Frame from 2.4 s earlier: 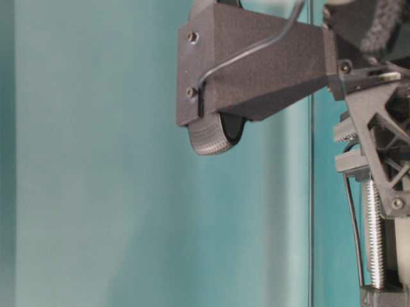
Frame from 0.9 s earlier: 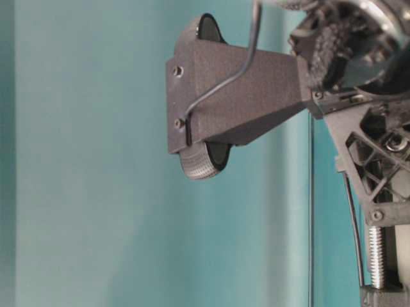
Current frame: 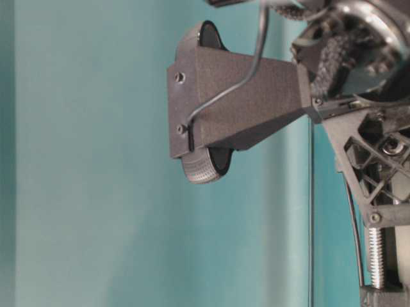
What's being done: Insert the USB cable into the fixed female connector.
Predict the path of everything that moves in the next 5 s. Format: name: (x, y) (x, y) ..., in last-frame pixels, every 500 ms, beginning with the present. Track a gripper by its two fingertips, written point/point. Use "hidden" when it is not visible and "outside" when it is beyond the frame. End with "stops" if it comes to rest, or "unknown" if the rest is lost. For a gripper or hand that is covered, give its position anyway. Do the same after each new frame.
right gripper: (393, 136)/(393, 122) (391, 136)/(391, 122) (390, 136)/(390, 122) (393, 140)/(393, 118) (399, 147)/(398, 112) (395, 144)/(393, 105) (366, 118)/(381, 95) (330, 73)/(350, 65) (285, 24)/(295, 22) outside outside

